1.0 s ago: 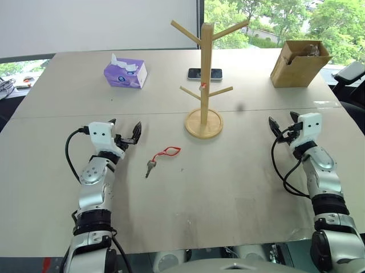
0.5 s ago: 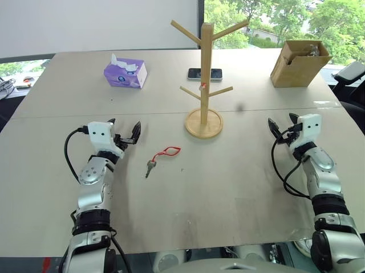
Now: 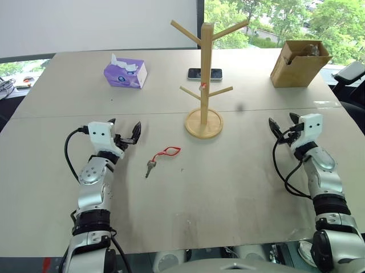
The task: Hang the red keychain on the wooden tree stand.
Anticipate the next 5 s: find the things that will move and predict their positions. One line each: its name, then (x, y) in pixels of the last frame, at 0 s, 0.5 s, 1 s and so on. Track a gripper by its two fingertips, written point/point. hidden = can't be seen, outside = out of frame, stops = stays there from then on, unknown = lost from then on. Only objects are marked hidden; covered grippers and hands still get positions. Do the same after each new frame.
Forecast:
red keychain with key: (161, 158) (162, 158) (163, 157) (164, 156) (164, 156) (165, 156) (167, 143) (187, 109) (205, 98) (206, 91) (205, 100)
left gripper: (115, 118)/(140, 121) (126, 127)/(147, 136) (137, 137)/(154, 151) (147, 143)/(160, 163) (156, 141)/(169, 159) (162, 143)/(169, 154) (168, 138)/(170, 140) (184, 107)/(188, 109) (202, 95)/(205, 98) (202, 89)/(205, 91) (185, 101)/(197, 105)
right gripper: (269, 117)/(290, 113) (264, 140)/(278, 127) (258, 162)/(266, 141) (253, 178)/(256, 151) (252, 173)/(256, 147) (251, 172)/(257, 146) (254, 163)/(261, 137) (264, 131)/(275, 103) (264, 125)/(276, 98) (263, 123)/(275, 96) (263, 111)/(281, 93)

